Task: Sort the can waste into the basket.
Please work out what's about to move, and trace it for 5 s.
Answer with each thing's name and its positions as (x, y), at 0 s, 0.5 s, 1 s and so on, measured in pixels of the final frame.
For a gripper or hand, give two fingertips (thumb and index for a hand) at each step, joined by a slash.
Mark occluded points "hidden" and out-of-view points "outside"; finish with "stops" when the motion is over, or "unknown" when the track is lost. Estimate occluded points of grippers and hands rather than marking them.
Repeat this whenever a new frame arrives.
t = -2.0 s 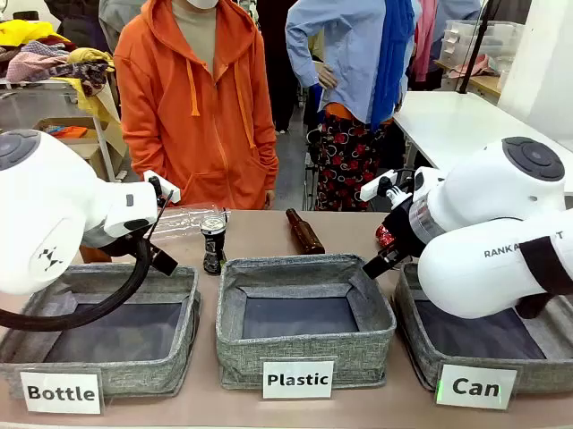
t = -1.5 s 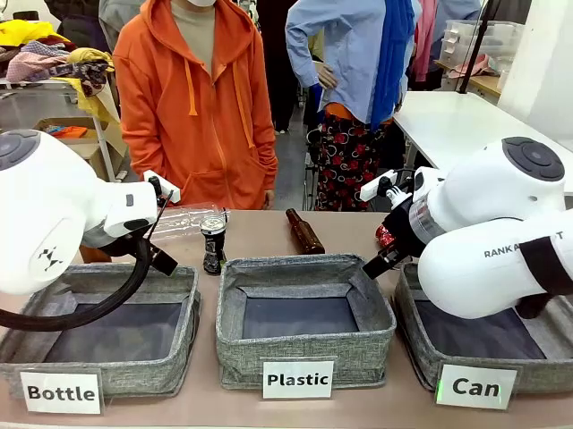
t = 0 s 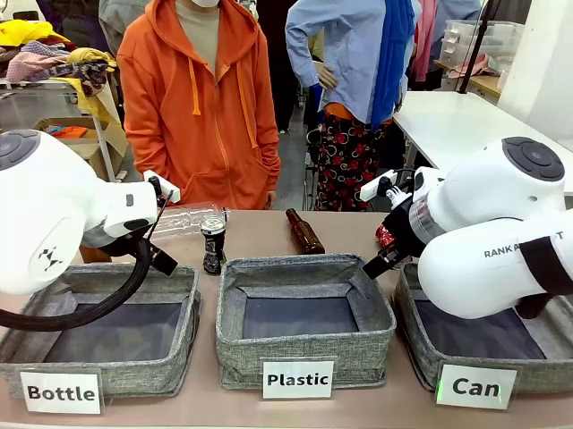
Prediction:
dark brown glass bottle: (305, 234) (305, 234) (305, 234) (305, 234) (305, 234) (305, 234) (298, 225) (281, 204) (263, 182) (228, 203) (182, 254)
hand on the left: outside outside outside outside outside outside outside outside (234, 156)/(244, 177) (217, 185)/(215, 206) (189, 232)/(166, 254)
hand on the right: (269, 205)/(270, 211) (269, 205)/(270, 211) (268, 204)/(269, 211) (267, 204)/(269, 211) (267, 205)/(271, 211) (274, 197)/(279, 203) (279, 181)/(284, 189) (266, 172)/(274, 181) (254, 162)/(265, 172) outside outside
robot's left gripper: (172, 270)/(141, 249) (172, 246)/(136, 231) (107, 212)/(72, 209) outside outside outside outside (7, 201)/(2, 222) (101, 238)/(100, 217) (119, 238)/(115, 214) (132, 212)/(134, 191)
robot's right gripper: (396, 250)/(366, 271) (407, 232)/(374, 248) (472, 213)/(442, 210) (565, 230)/(558, 198) outside outside stops

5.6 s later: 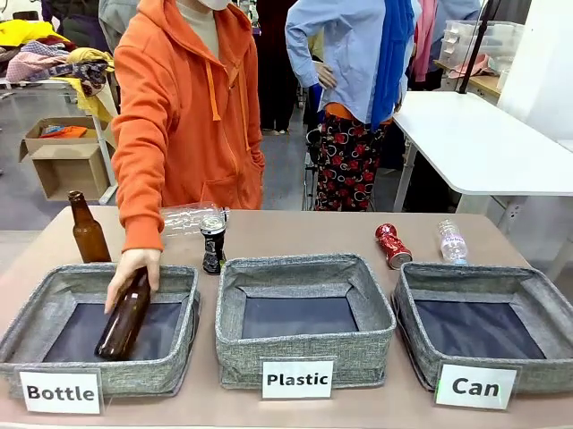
dark brown glass bottle: (126, 314) (133, 324) stops
small plastic bottle with pink label: (453, 243) (453, 243) (453, 243) (453, 243) (453, 243) (453, 243) (453, 243) (450, 243) (407, 221) (337, 187) (323, 250)
hand on the left: (155, 289)/(107, 312) (150, 195)/(139, 212) (225, 146)/(238, 160) (224, 146)/(237, 159) (228, 149)/(240, 161) (238, 154)/(249, 167) (236, 169)/(240, 183) (234, 174)/(235, 189) (236, 175)/(239, 191) (239, 177)/(245, 192) (217, 179)/(223, 196)
hand on the right: outside (262, 201)/(262, 208) (260, 206)/(261, 212) (263, 205)/(264, 211) (269, 205)/(272, 212) (278, 207)/(284, 214) (385, 209)/(407, 211) (427, 225)/(453, 217) (393, 211)/(401, 212) (339, 175)/(322, 196) (315, 220)/(328, 238)
robot's left gripper: outside outside outside outside (139, 229)/(149, 192) (171, 255)/(175, 222) (172, 243)/(174, 210) (192, 241)/(186, 213) (210, 248)/(203, 222) (217, 249)/(208, 225) (224, 250)/(216, 227)

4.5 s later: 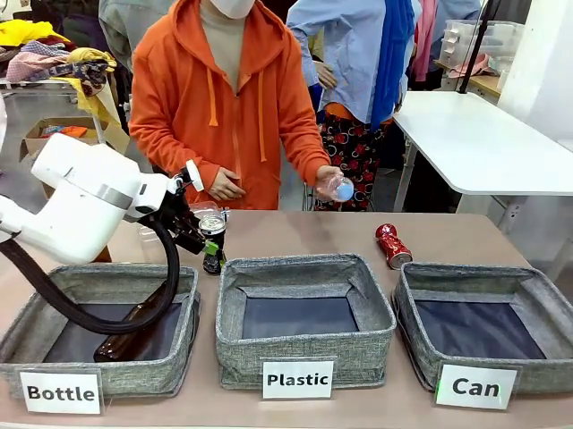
small plastic bottle with pink label: (337, 187) (323, 250) (312, 305) (333, 307) (342, 310) stops
dented black can: (213, 246) (213, 246) (215, 244) (220, 242) (218, 235) (165, 258) (129, 272) (166, 253) (278, 260) (411, 272) (495, 281)
hand on the left: (239, 177)/(245, 192) (217, 179)/(223, 196) (204, 185)/(211, 198) (211, 184)/(218, 198) (209, 182)/(216, 197) (209, 182)/(216, 196) (210, 180)/(215, 194) (210, 174)/(210, 186) (178, 197)/(167, 209) (137, 227)/(113, 241) (113, 246)/(81, 260)
hand on the right: (339, 175)/(322, 196) (315, 220)/(328, 238) (308, 232)/(334, 249) (272, 206)/(278, 210) outside outside outside (268, 205)/(269, 210) outside outside outside
robot's left gripper: (217, 249)/(208, 225) (224, 250)/(216, 227) (231, 246)/(228, 234) (235, 244)/(233, 234) (233, 235)/(231, 227) (186, 217)/(190, 203) (133, 288)/(148, 270) (152, 275)/(165, 257) (344, 246)/(355, 225) (475, 272)/(479, 254) (517, 300)/(516, 284)

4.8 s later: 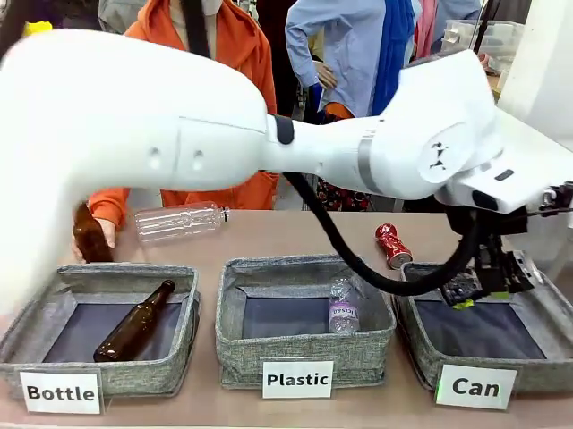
brown glass bottle: (90, 233) hidden (86, 312) (87, 313) (89, 314) (91, 314) (92, 315) (94, 316) (95, 317) stops
large clear plastic bottle: (181, 222) (181, 222) (181, 222) (186, 219) (191, 216) (195, 213) (200, 210) (205, 207) (210, 205) (215, 202) (220, 199)
dented black can: (490, 280) (504, 283) (497, 324) (498, 325) (499, 326) (500, 327) (501, 327) (503, 328) stops
robot's left gripper: (502, 295)/(502, 278) (521, 304)/(520, 277) (520, 298)/(519, 269) (495, 289)/(497, 255) (428, 276)/(425, 245) (369, 233)/(356, 210) (369, 233)/(356, 210) (352, 209)/(335, 193) (347, 242)/(329, 236) (227, 232)/(208, 266) (201, 236)/(185, 275)
robot's right gripper: outside outside outside outside outside outside (504, 278)/(512, 230) (501, 277)/(509, 230) (491, 267)/(501, 219) (461, 248)/(473, 200) (453, 249)/(463, 202)

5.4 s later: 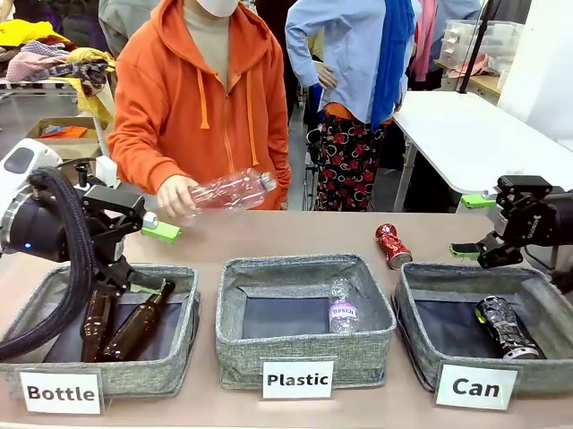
large clear plastic bottle: (224, 197) (291, 232) (299, 288) (292, 298) (286, 307) stops
dented red can: (393, 246) (393, 246) (393, 246) (393, 246) (393, 246) (393, 246) (393, 246) (394, 245) (397, 245) (399, 244) (417, 232)
hand on the left: (199, 186)/(195, 210) (264, 220)/(250, 248) (280, 258)/(253, 284) (248, 227)/(233, 244) (222, 201)/(218, 212) outside outside outside outside outside outside
hand on the right: (282, 208)/(285, 214) outside outside outside (271, 206)/(272, 212) (265, 203)/(265, 211) (265, 203)/(266, 211) (268, 204)/(269, 211) stops
robot's left gripper: (201, 236)/(185, 275) (191, 236)/(177, 278) (158, 227)/(147, 273) (122, 222)/(117, 272) (101, 220)/(102, 273) (109, 224)/(108, 276) stops
robot's right gripper: (453, 250)/(463, 202) (453, 250)/(463, 202) (453, 250)/(463, 202) (458, 223)/(440, 196) (455, 203)/(422, 200) (435, 208)/(402, 209) (411, 233)/(380, 237) (403, 245)/(372, 247) (387, 251)/(383, 251) (393, 252)/(382, 253) (390, 247)/(390, 247)

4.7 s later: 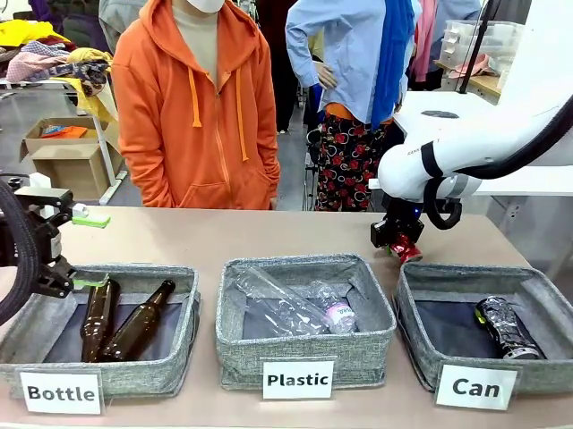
dented red can: (400, 244) (428, 223) (467, 233) (504, 273) (509, 283) (495, 293) (465, 316) (453, 325) stops
robot's right gripper: (390, 254)/(385, 254) (397, 239)/(397, 239) (447, 241)/(447, 241) (491, 307)/(491, 307) (488, 297)/(502, 313) (484, 291)/(504, 312) (482, 288)/(503, 310) (459, 267)/(461, 273) (427, 231)/(430, 197) (415, 214)/(424, 171) (417, 217)/(425, 175)

